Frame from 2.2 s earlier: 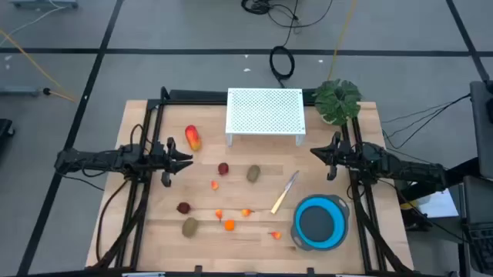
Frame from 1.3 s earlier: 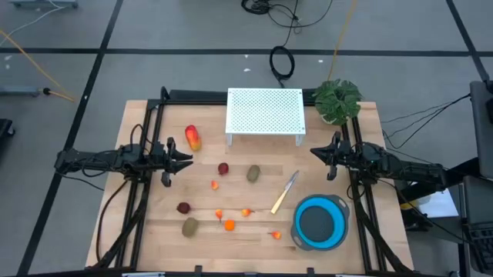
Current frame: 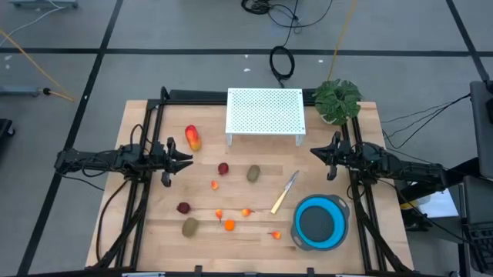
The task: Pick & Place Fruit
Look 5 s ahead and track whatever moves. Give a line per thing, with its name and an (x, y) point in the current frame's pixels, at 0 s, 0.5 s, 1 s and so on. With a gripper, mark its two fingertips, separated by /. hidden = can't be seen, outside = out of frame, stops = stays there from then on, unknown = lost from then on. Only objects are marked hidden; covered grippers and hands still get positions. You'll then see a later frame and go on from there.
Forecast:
robot's right gripper: (310, 150)/(310, 150) (310, 150)/(310, 150) (310, 150)/(310, 150) (310, 150)/(310, 150) (310, 150)/(310, 150) (307, 156)/(307, 156) (296, 179)/(296, 179) (303, 201)/(303, 201) (312, 198)/(310, 194) (314, 201)/(308, 189) (316, 202)/(312, 191)

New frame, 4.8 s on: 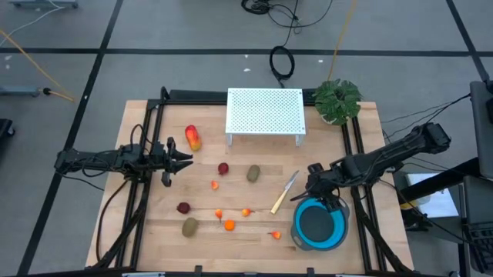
blue and gray collapsible colander: (320, 222) (320, 222) (322, 225) (310, 224) (276, 177) (261, 143) (259, 119) (258, 96) (259, 88) stops
robot's left gripper: (194, 158)/(194, 163) (194, 158)/(194, 163) (194, 158)/(194, 162) (192, 155)/(190, 158) (186, 147)/(185, 150) (182, 141)/(181, 145) (192, 135)/(192, 140) (219, 120)/(222, 127) (233, 99)/(242, 111) (235, 89)/(244, 98) (240, 93)/(240, 93)
robot's right gripper: (316, 201)/(311, 189) (315, 202)/(313, 195) (315, 201)/(315, 201) (303, 198)/(303, 198) (279, 153)/(279, 153) (272, 118)/(272, 118) (275, 100)/(275, 100) (282, 88)/(282, 88) (287, 83)/(287, 83) (287, 83)/(287, 83) (282, 87)/(284, 86)

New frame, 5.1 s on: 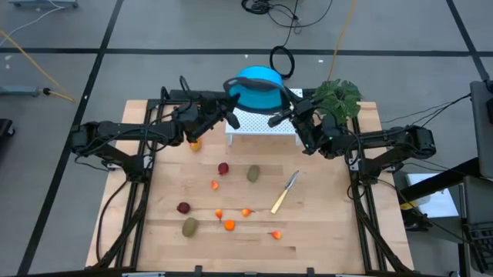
blue and gray collapsible colander: (257, 89) (252, 93) (249, 95) (243, 99) (242, 103) (246, 100) (251, 101) (247, 109) (241, 105) stops
robot's left gripper: (239, 93)/(240, 93) (237, 92)/(238, 92) (229, 91)/(229, 91) (225, 97)/(225, 97) (226, 103)/(226, 103) (227, 99)/(227, 99) (232, 101)/(232, 101) (230, 101)/(230, 101) (222, 97)/(222, 97) stops
robot's right gripper: (281, 88)/(284, 86) (280, 93)/(294, 88) (279, 108)/(293, 100) (297, 121)/(297, 120) (296, 151)/(296, 151) (299, 166)/(299, 166) (300, 175)/(300, 175) stops

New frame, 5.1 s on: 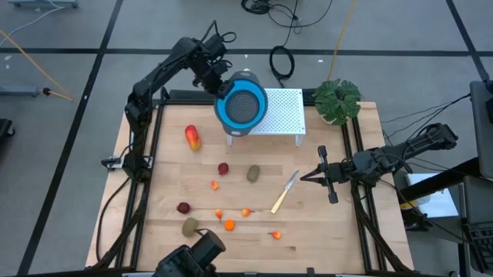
robot's left gripper: (223, 100)/(223, 100) (225, 103)/(225, 103) (228, 103)/(228, 103) (228, 102)/(229, 102) (228, 102)/(230, 103) (225, 102)/(231, 103) (222, 100)/(230, 101) (206, 88)/(215, 90) (189, 76)/(200, 78) (187, 74)/(199, 75) (185, 94)/(197, 97)

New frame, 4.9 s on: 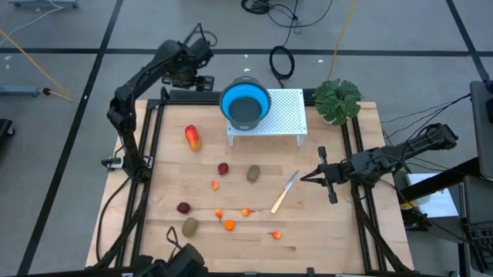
red and yellow mango: (193, 138) (193, 138) (193, 138) (193, 138) (193, 138) (193, 138) (193, 138) (189, 133) (184, 126) (185, 111) (190, 92)
robot's left gripper: (186, 90)/(197, 92) (180, 103)/(191, 104) (181, 124)/(192, 124) (183, 132)/(193, 130) (186, 132)/(197, 130) (182, 132)/(199, 129) (182, 137)/(199, 134) (187, 139)/(198, 138) (177, 130)/(189, 126) (185, 108)/(193, 104) (198, 85)/(199, 89)

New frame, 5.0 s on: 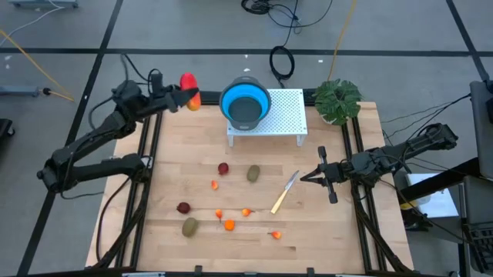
red and yellow mango: (190, 92) (187, 111) (187, 114) (189, 109) (199, 105) (220, 100) (235, 96) (243, 94) (245, 99) (246, 101) (245, 106)
robot's left gripper: (198, 85)/(199, 89) (200, 104)/(195, 118) (199, 108)/(194, 125) (201, 102)/(193, 109) (205, 97)/(198, 100) (228, 94)/(232, 99) (246, 88)/(254, 95) (245, 86)/(254, 95) (245, 93)/(254, 101) stops

